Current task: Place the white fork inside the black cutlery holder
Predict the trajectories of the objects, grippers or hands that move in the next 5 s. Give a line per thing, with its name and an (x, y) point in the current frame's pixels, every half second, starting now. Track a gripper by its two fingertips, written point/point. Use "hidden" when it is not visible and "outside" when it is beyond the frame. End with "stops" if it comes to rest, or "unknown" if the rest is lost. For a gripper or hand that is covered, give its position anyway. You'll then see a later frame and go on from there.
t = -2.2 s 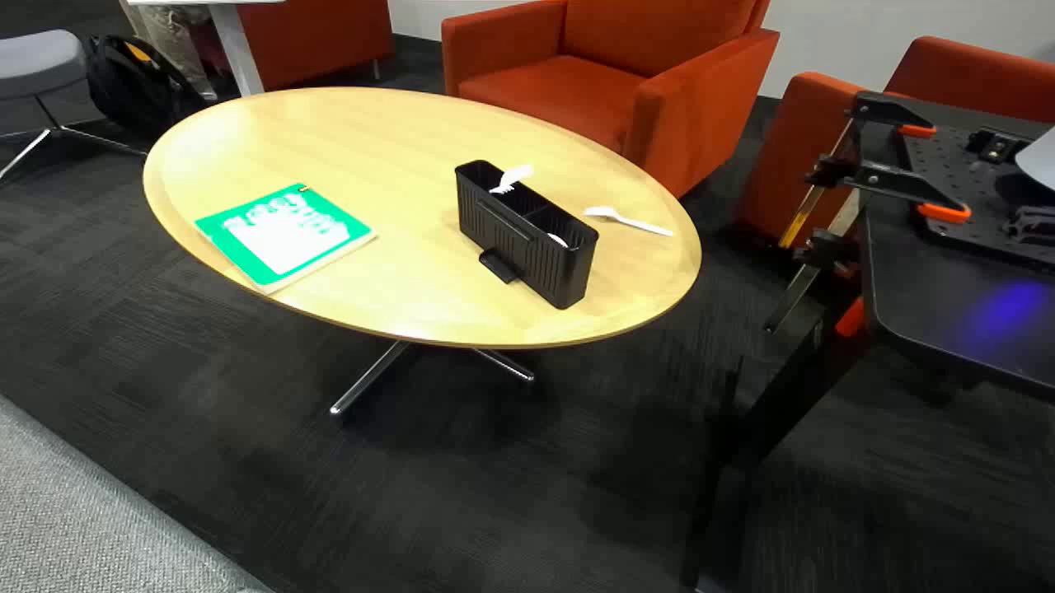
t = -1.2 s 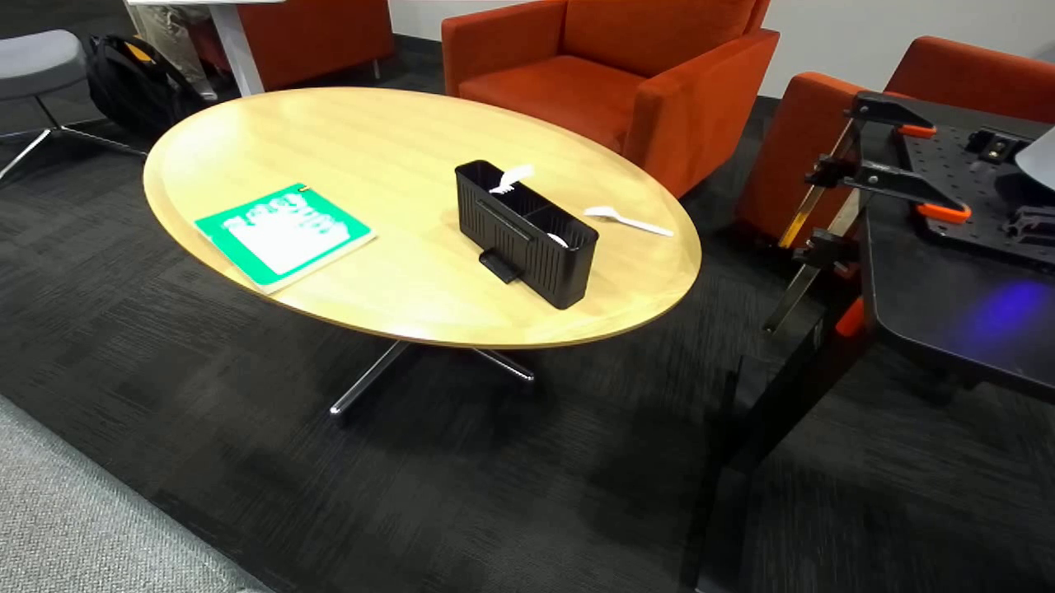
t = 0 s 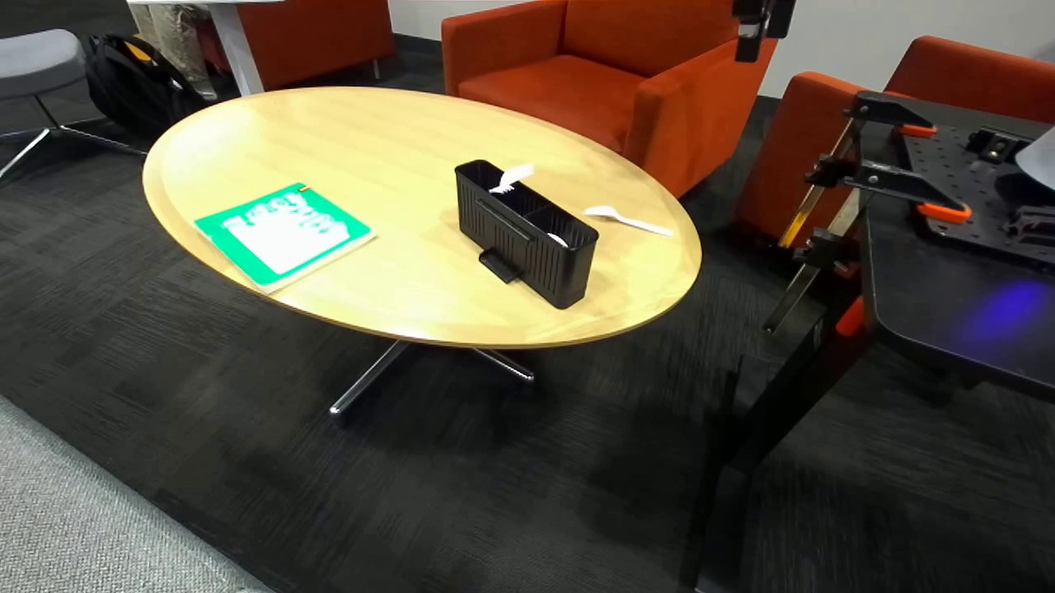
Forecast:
white plastic fork: (626, 221) (626, 221) (626, 221) (626, 221) (626, 221) (625, 221) (619, 223) (614, 202) (596, 127) (573, 52) (562, 62)
gripper: (772, 37)/(746, 59) (697, 112)/(671, 132) (649, 170)/(621, 192) (633, 181)/(606, 203) (632, 190)/(605, 213) (630, 205)/(610, 223) (617, 216)/(613, 220) (611, 200)/(608, 203) (599, 118)/(595, 120) (568, 40)/(564, 42) (542, 40)/(537, 40)

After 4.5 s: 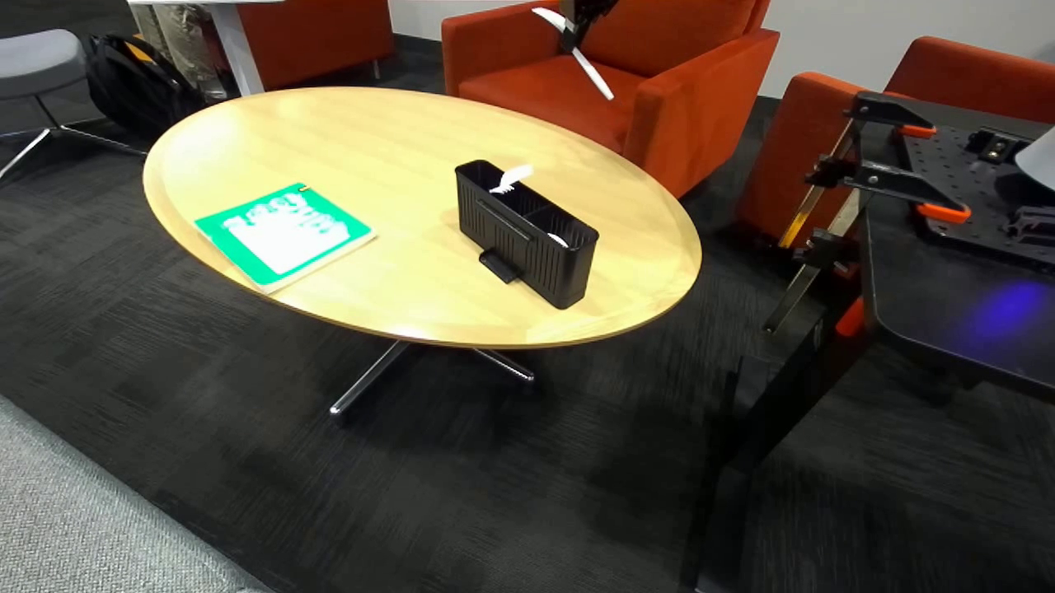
white plastic fork: (574, 51) (563, 61) (552, 72) (546, 79) (537, 89) (526, 103) (517, 132) (510, 150) (509, 161) (509, 186) (512, 192)
gripper: (570, 43)/(566, 45) (543, 39)/(538, 40) (546, 69)/(541, 70) (549, 69)/(544, 70) (531, 82)/(525, 82) (528, 90)/(522, 91) (518, 119)/(511, 120) (505, 130)/(499, 131) (507, 141)/(500, 142) (518, 160)/(496, 167) (538, 137)/(485, 152)

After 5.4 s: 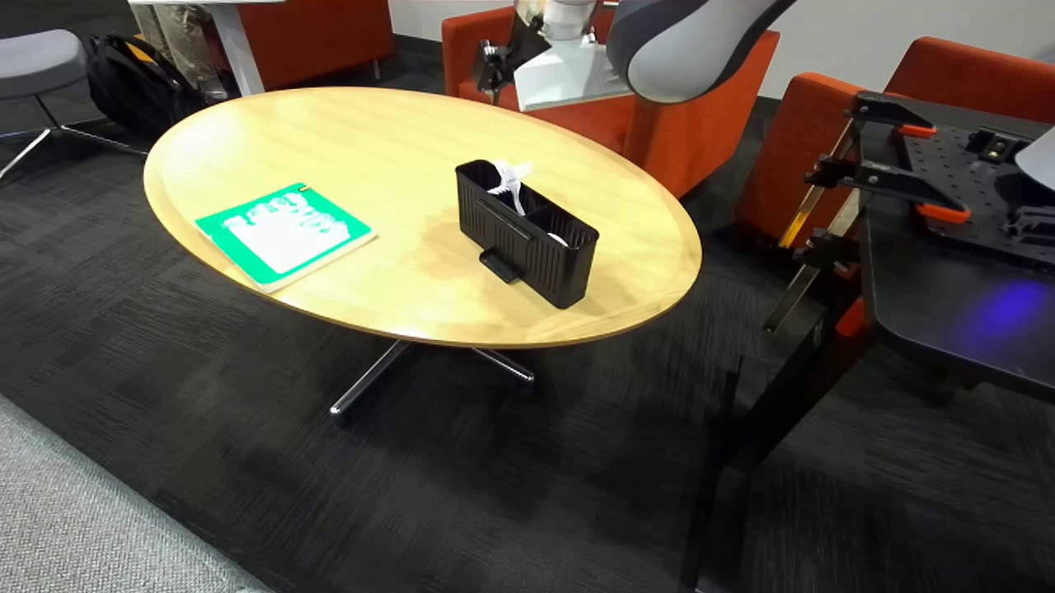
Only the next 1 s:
gripper: (553, 86)/(494, 95) (538, 27)/(479, 29) outside

